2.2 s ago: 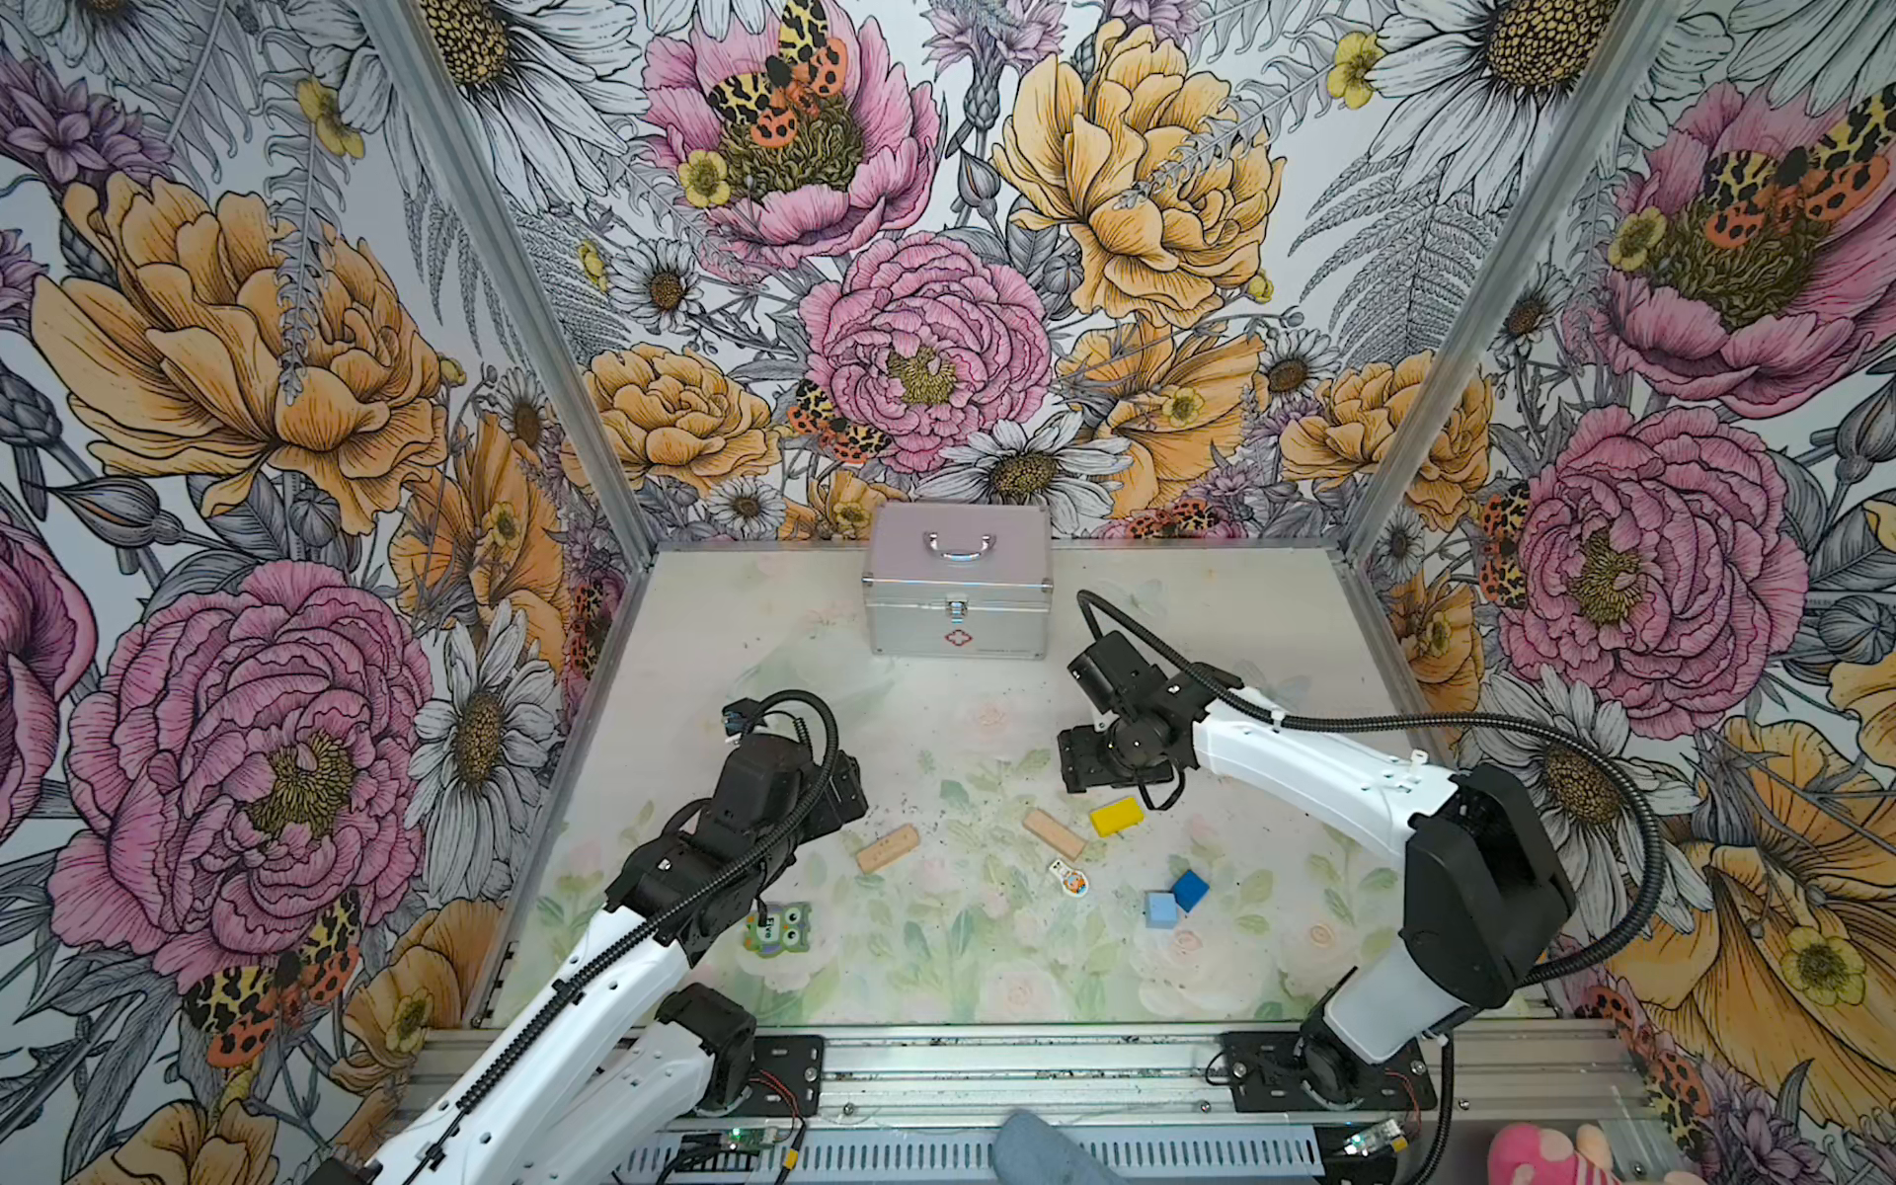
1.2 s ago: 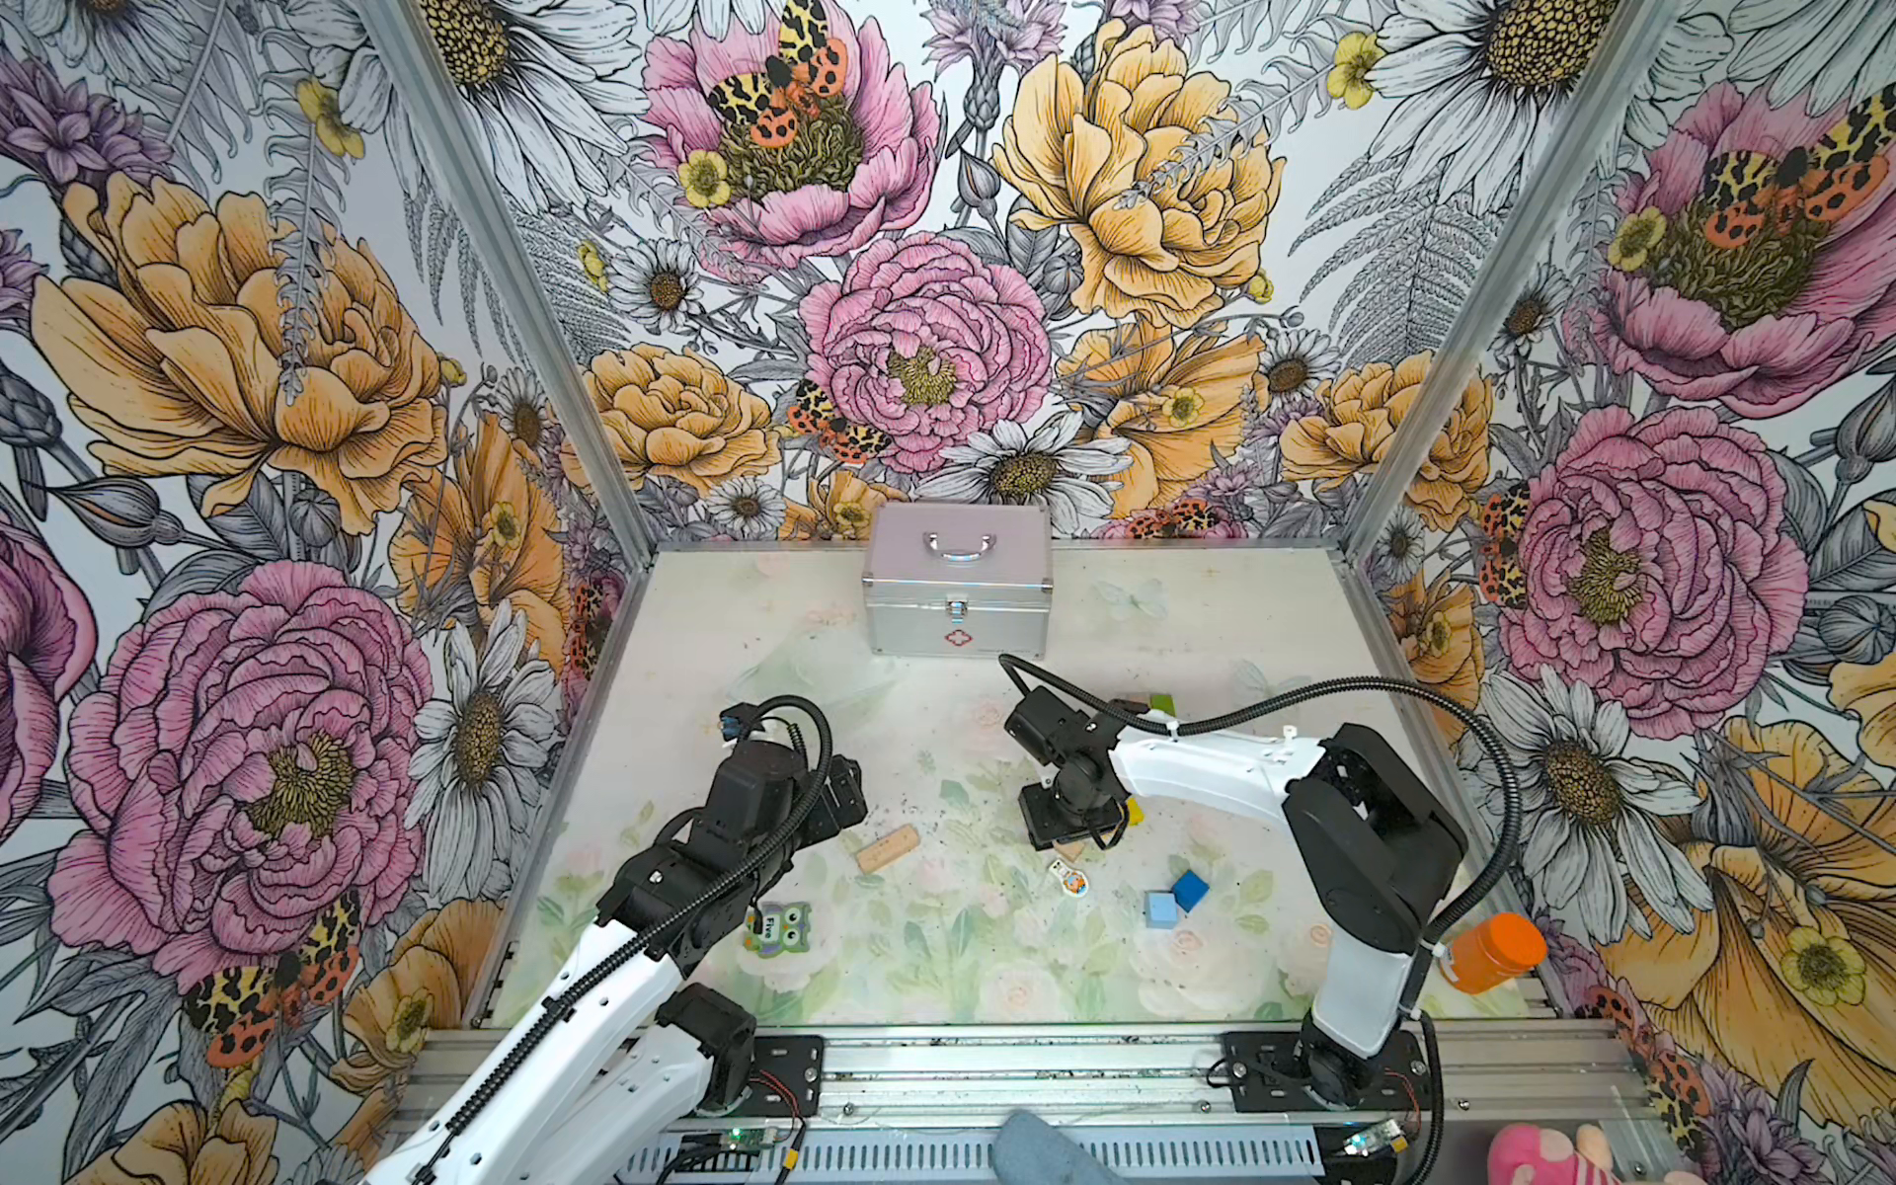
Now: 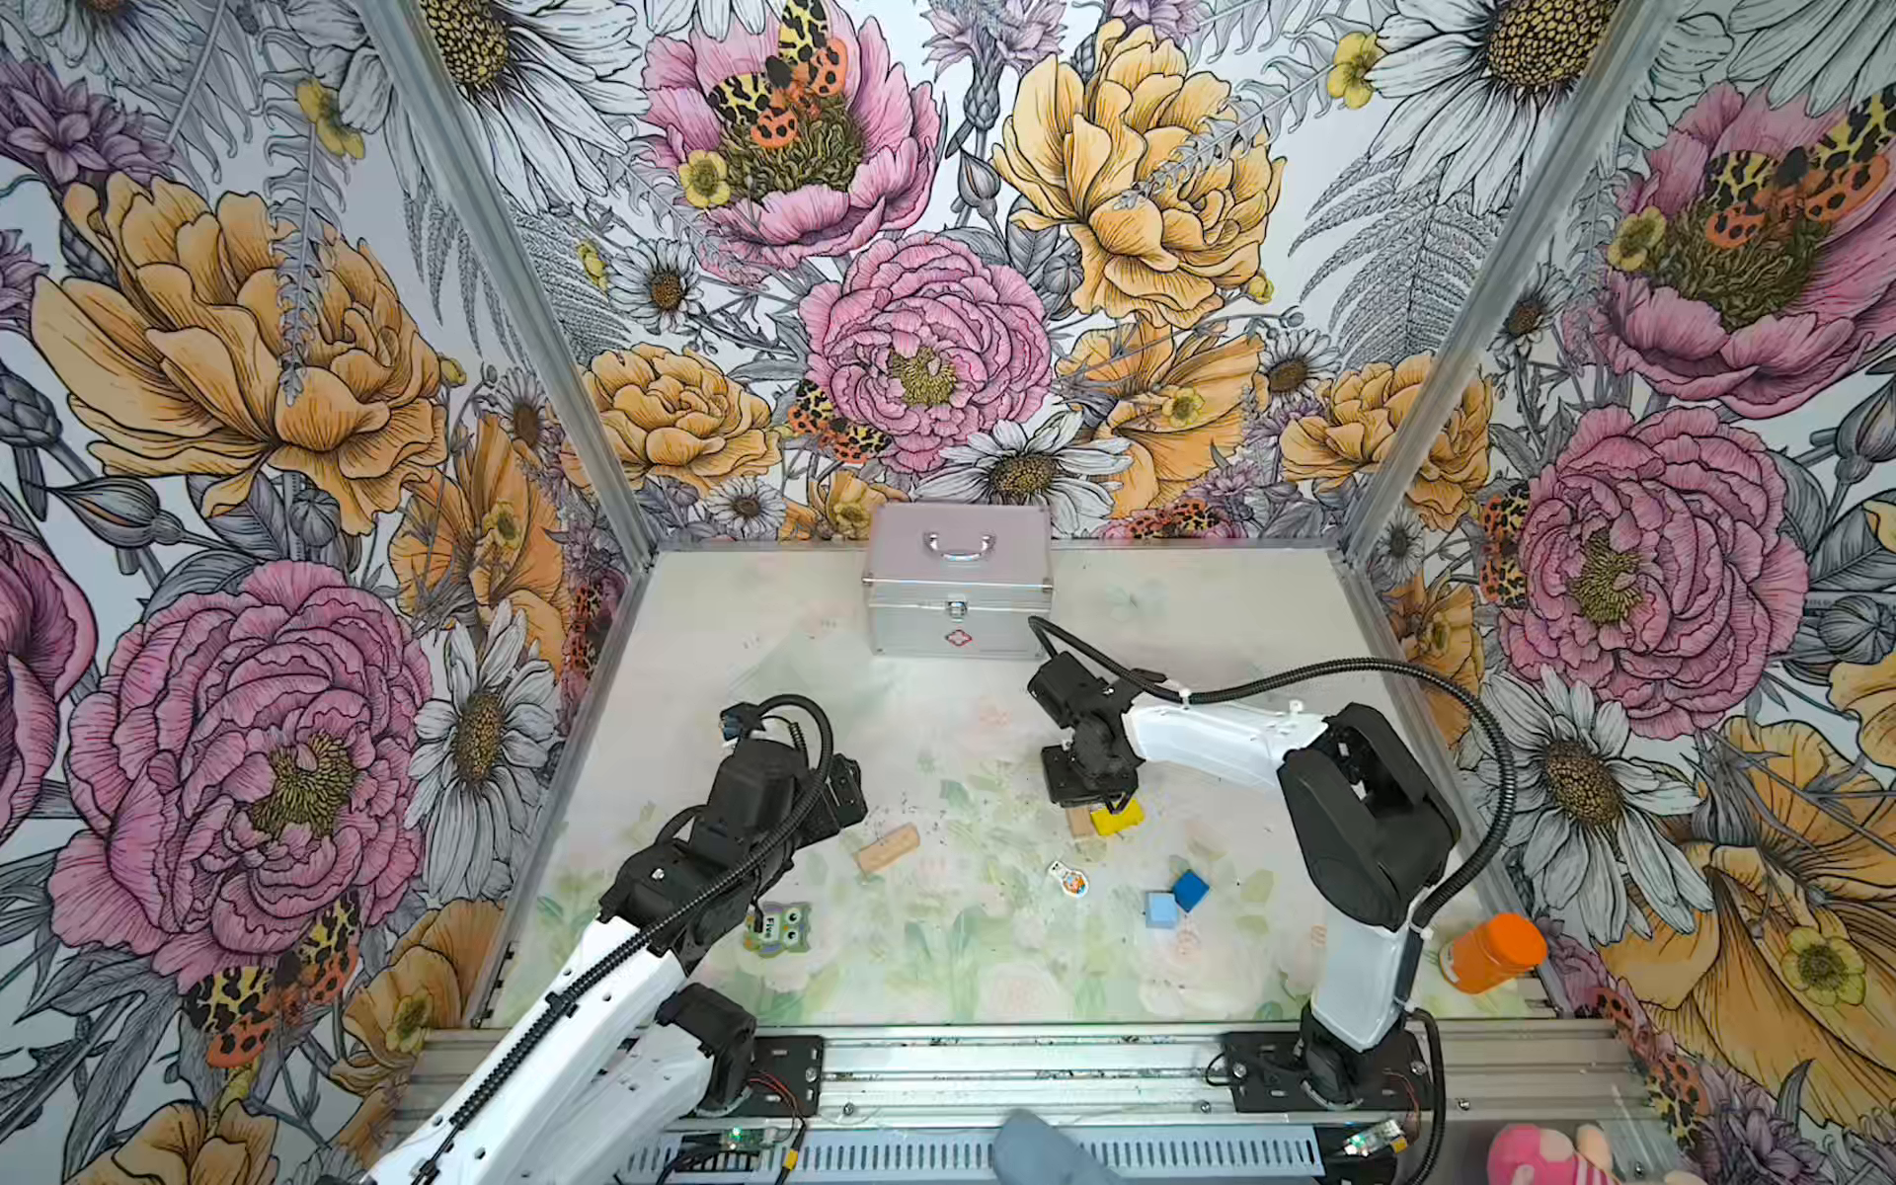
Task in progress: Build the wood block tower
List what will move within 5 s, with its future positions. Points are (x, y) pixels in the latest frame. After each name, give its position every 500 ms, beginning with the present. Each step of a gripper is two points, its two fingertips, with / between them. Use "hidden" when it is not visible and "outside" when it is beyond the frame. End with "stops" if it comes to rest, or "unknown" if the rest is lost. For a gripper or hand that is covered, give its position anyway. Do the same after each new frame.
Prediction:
natural wood block: (1078, 809) (1086, 785) (1116, 747) (1139, 716) stops
robot's left gripper: (781, 798)/(856, 769) (782, 798)/(857, 769) (785, 789)/(860, 761) (788, 782)/(864, 755) (793, 775)/(868, 749) (796, 766)/(871, 740) (798, 764)/(873, 738) (801, 762)/(875, 736) (795, 757)/(869, 731) (804, 854)/(872, 828) (832, 885)/(897, 863)
robot's right gripper: (1063, 797)/(1082, 795) (1069, 771)/(1088, 769) (1105, 738)/(1124, 737) (1131, 688)/(1150, 689) (1136, 700)/(1155, 700) (1136, 698)/(1155, 698) (1136, 698)/(1155, 699) (1130, 697)/(1156, 697) (1131, 677)/(1171, 677) (1083, 754)/(1134, 747) (1091, 758)/(1156, 750)

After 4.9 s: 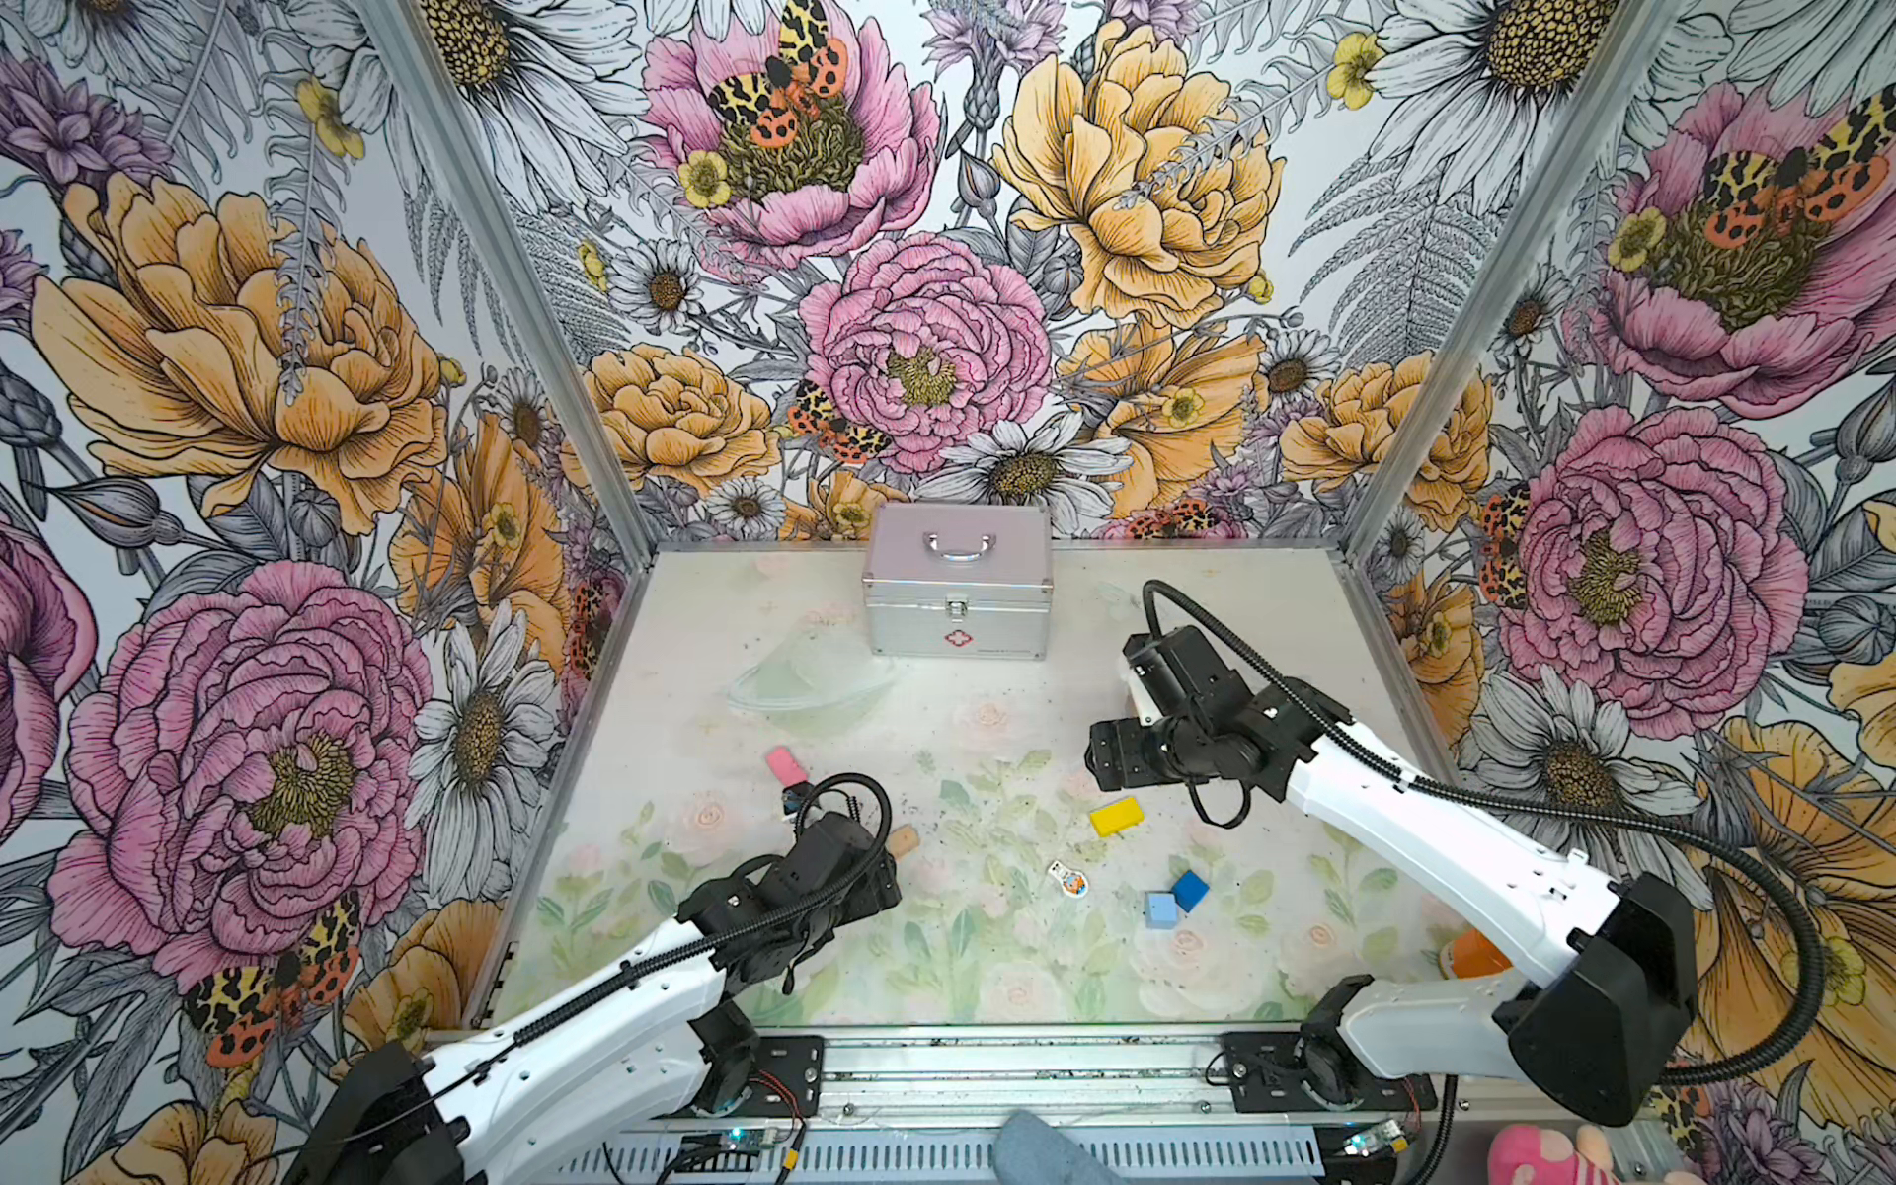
robot's left gripper: (826, 885)/(892, 863) (854, 861)/(917, 840) (872, 846)/(933, 828) (837, 834)/(900, 813) (863, 837)/(923, 823) (906, 868)/(966, 859) (805, 852)/(865, 826) (775, 861)/(825, 829) (771, 877)/(815, 839) stops
robot's right gripper: (1089, 760)/(1154, 752) (1112, 763)/(1180, 757) (1134, 756)/(1202, 754) (1134, 757)/(1201, 755) (1132, 759)/(1199, 757) (1133, 768)/(1200, 766) (1067, 822)/(1118, 811) (934, 870)/(985, 850) (915, 869)/(955, 854) (904, 866)/(937, 853) (916, 860)/(934, 853)

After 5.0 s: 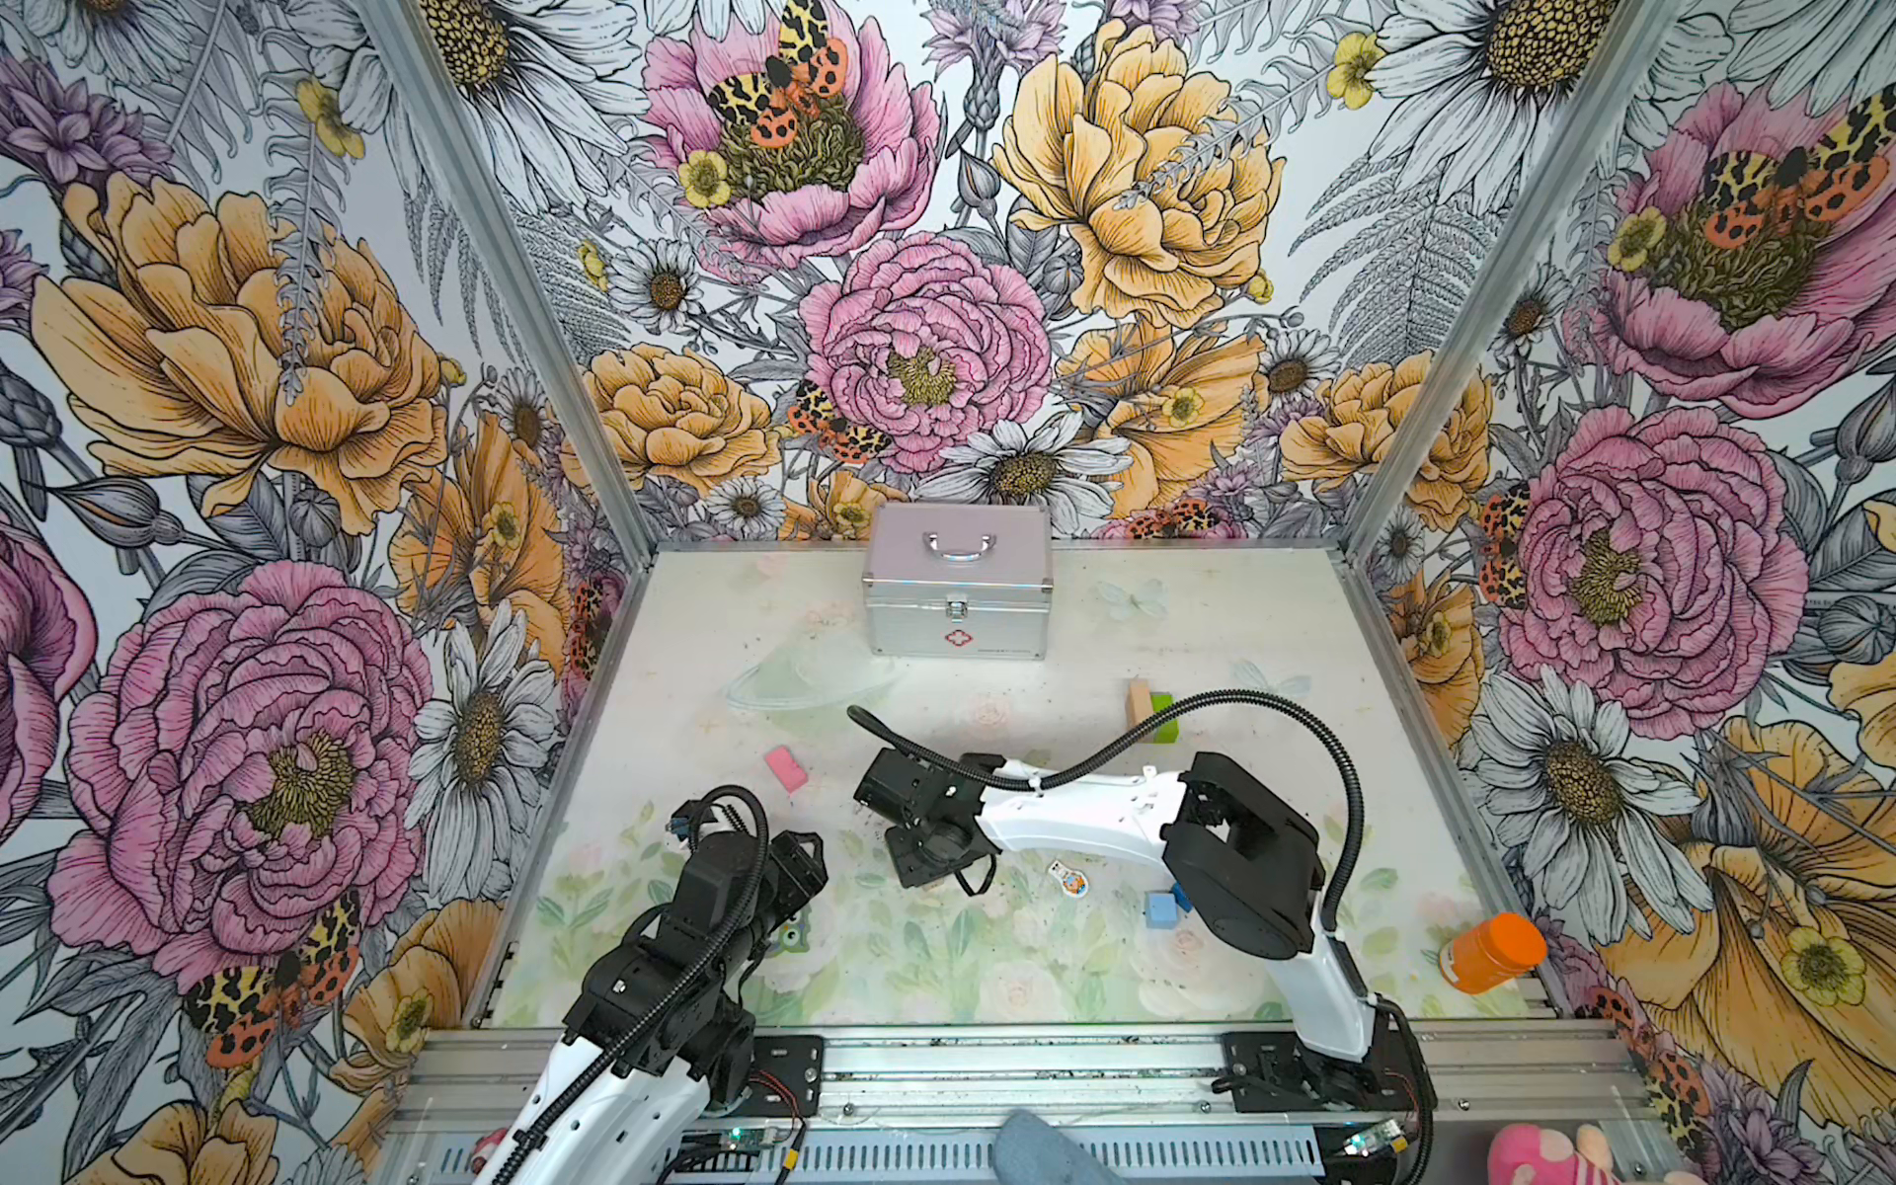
robot's left gripper: (773, 878)/(818, 841) (786, 836)/(835, 799) (854, 765)/(906, 737) (882, 737)/(936, 713) (883, 732)/(935, 709) (885, 726)/(937, 703) (887, 726)/(939, 703) (886, 721)/(938, 698) stops
robot's right gripper: (916, 860)/(934, 853) (977, 768)/(996, 764) (1100, 713)/(1118, 714) (1164, 697)/(1182, 699) (1161, 719)/(1178, 719) (1161, 711)/(1178, 711) (1161, 716)/(1177, 716) (1159, 710)/(1176, 711) (1150, 713)/(1179, 714) (1152, 700)/(1190, 702) (1129, 688)/(1197, 697)

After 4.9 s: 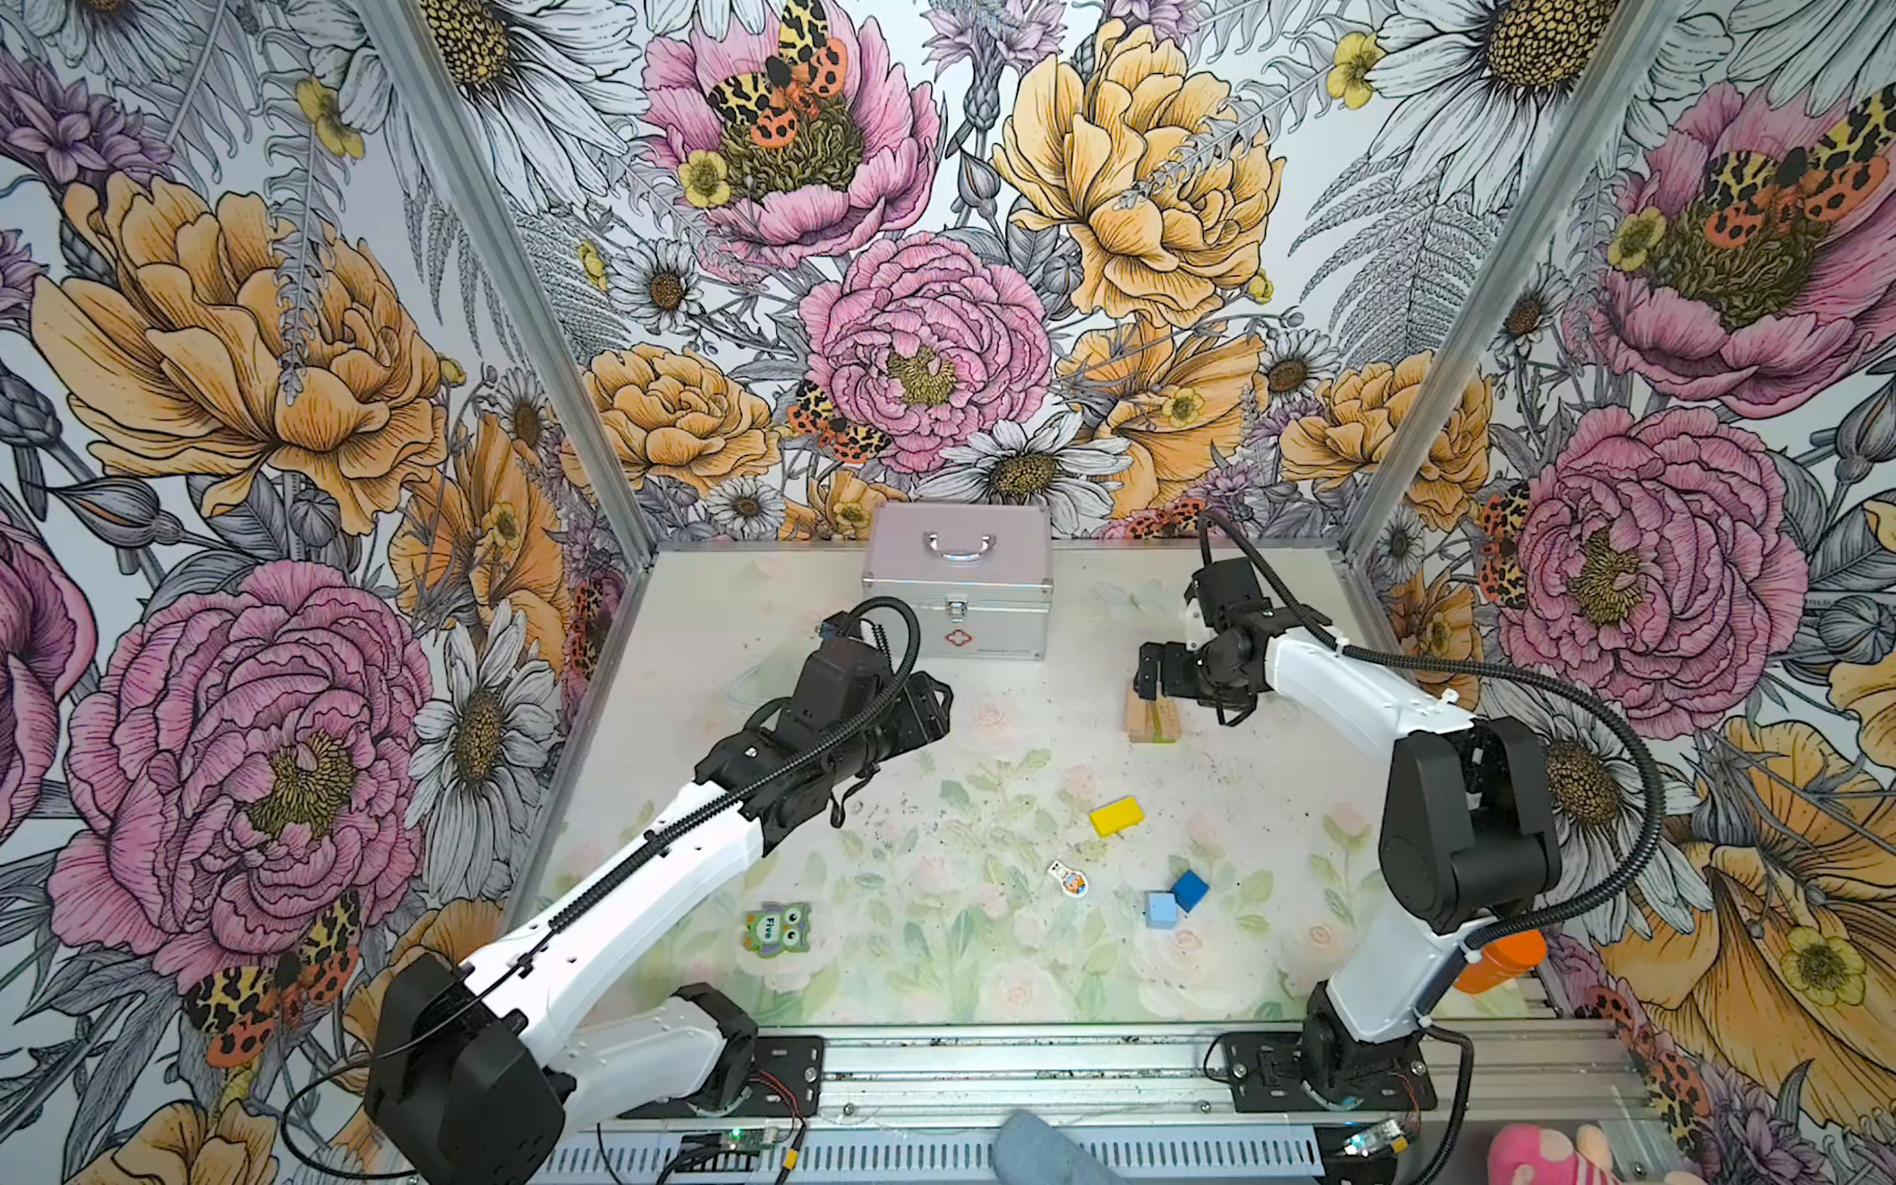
robot's left gripper: (899, 713)/(950, 693) (878, 720)/(930, 699) (859, 720)/(910, 697) (852, 719)/(902, 695) (852, 722)/(902, 697) (851, 722)/(901, 698) (851, 722)/(901, 698) (849, 724)/(900, 699) (788, 755)/(840, 723) (761, 787)/(803, 758) (770, 775)/(804, 754)
robot's right gripper: (1135, 685)/(1203, 694) (1119, 706)/(1190, 712) (1119, 702)/(1189, 709) (1130, 710)/(1179, 714) (1135, 708)/(1176, 711) (1136, 701)/(1171, 703) (1135, 700)/(1169, 700) (1124, 703)/(1180, 701) (1125, 673)/(1198, 671) (1107, 735)/(1181, 726) (1119, 746)/(1192, 737)

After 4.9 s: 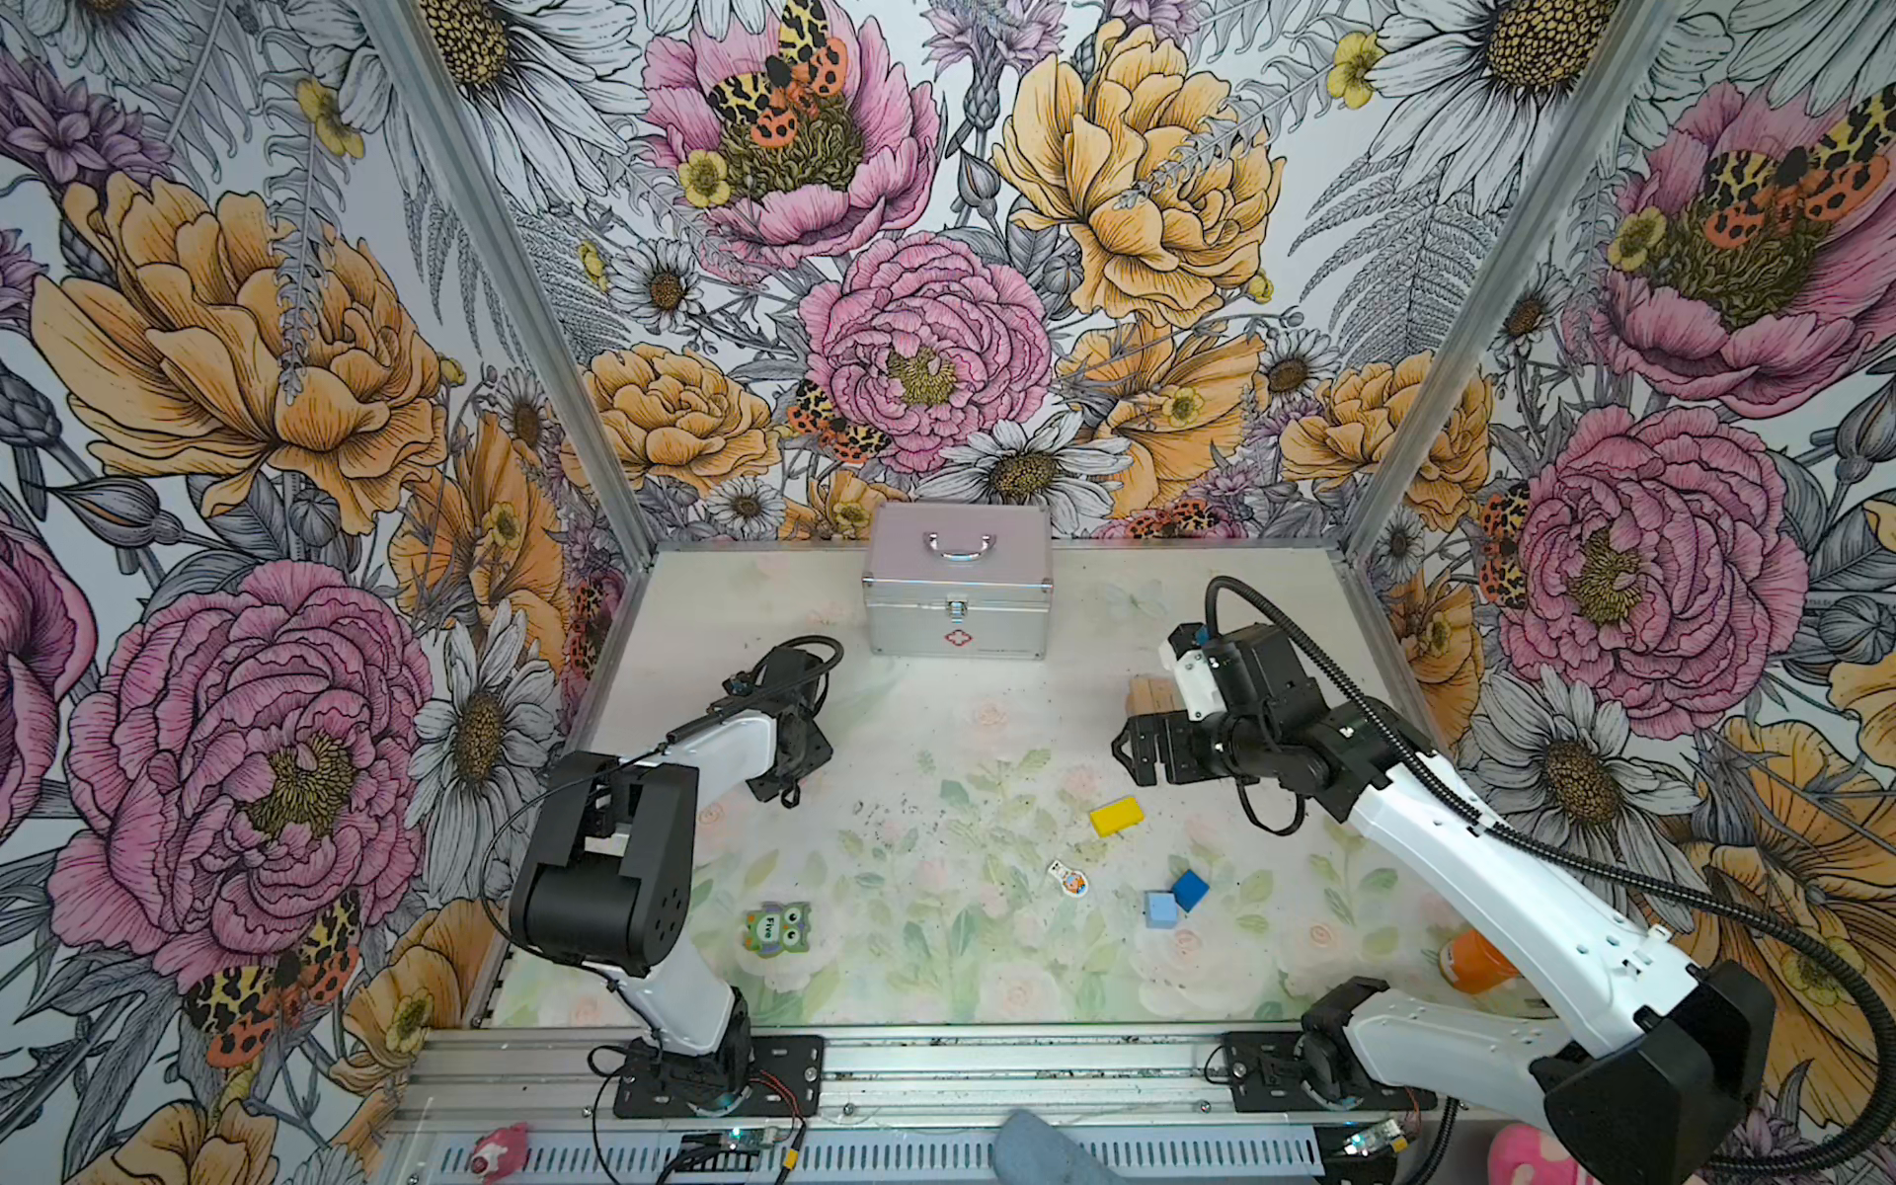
pink block: hidden hidden hidden hidden (1037, 697) (1125, 705) (1148, 708) stops
robot's left gripper: (771, 777)/(805, 755) (774, 769)/(798, 755) (829, 754)/(850, 746) (935, 718)/(957, 714) (1022, 683)/(1044, 680) (1113, 687)/(1136, 686) (1137, 692)/(1159, 691) stops
robot's right gripper: (1116, 748)/(1189, 739) (1127, 742)/(1200, 734) (1135, 749)/(1208, 743) (1163, 757)/(1239, 759) (1212, 751)/(1294, 768) (1243, 747)/(1325, 775) (1250, 754)/(1331, 785) stops

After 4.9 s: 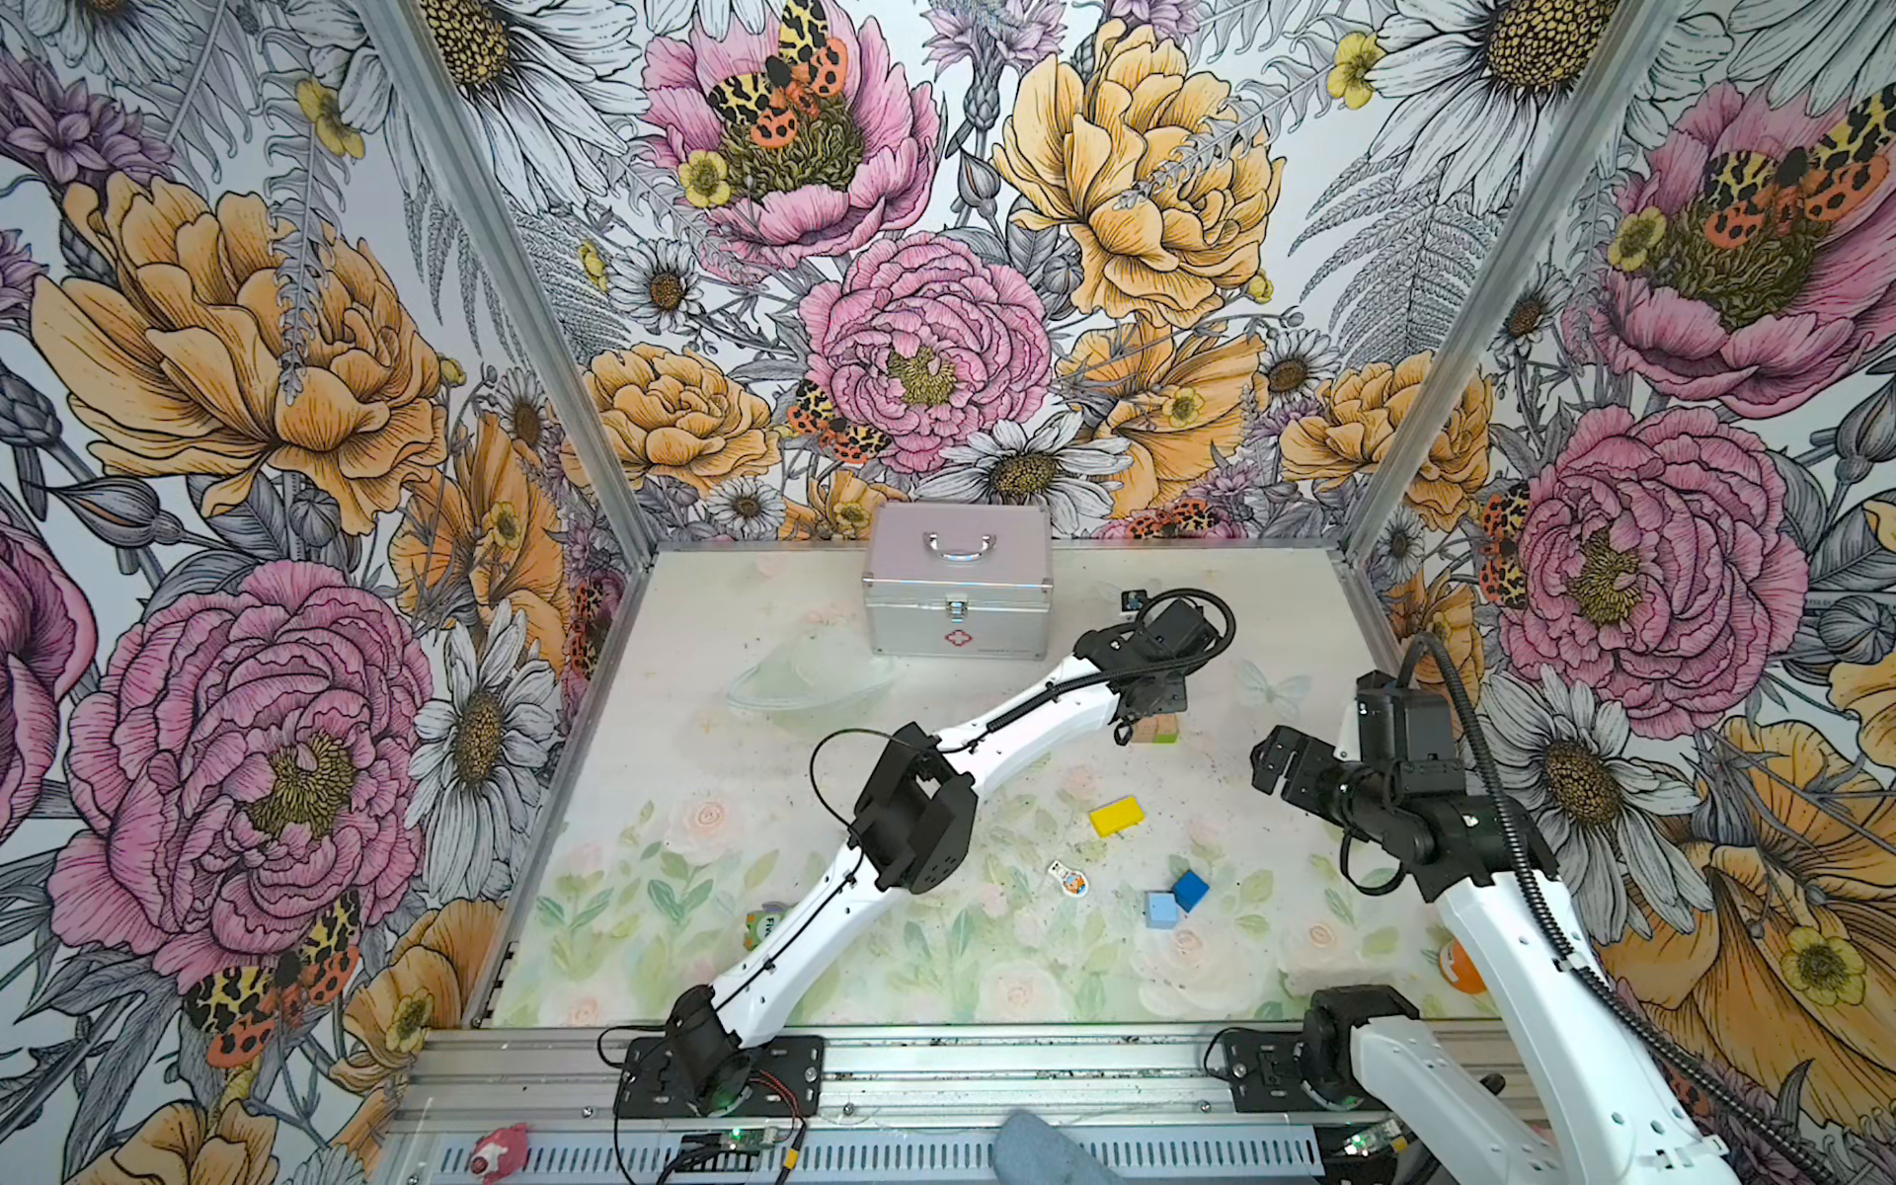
robot's left gripper: (1136, 687)/(1160, 685) (1135, 682)/(1160, 681) (1133, 682)/(1160, 680) (1131, 681)/(1159, 679) (1124, 678)/(1153, 676) (1127, 678)/(1157, 676) (1127, 678)/(1161, 675) (1125, 688)/(1159, 685) (1133, 684)/(1167, 681) (1129, 685)/(1165, 682) (1133, 647)/(1176, 646)

